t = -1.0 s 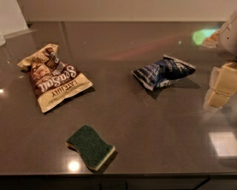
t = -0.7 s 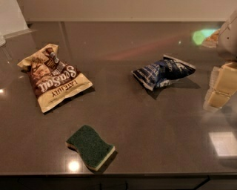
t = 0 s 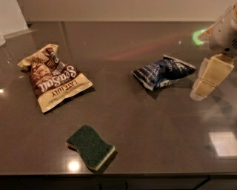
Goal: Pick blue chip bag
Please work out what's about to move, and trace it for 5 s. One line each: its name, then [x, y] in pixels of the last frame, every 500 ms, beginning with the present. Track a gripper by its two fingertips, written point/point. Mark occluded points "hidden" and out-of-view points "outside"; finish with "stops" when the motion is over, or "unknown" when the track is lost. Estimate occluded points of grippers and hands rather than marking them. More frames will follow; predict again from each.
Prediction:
blue chip bag: [163, 72] [163, 72] [163, 72] [163, 72] [163, 72] [163, 72] [163, 72] [163, 73] [162, 73] [162, 70] [164, 63]
robot gripper: [196, 98]/[199, 38] [184, 93]/[191, 40] [172, 88]/[184, 43] [163, 85]/[178, 47] [159, 85]/[176, 52] [156, 85]/[173, 54] [154, 84]/[171, 56] [152, 84]/[167, 60] [154, 82]/[164, 65] [156, 76]/[161, 69] [158, 68]/[163, 62]

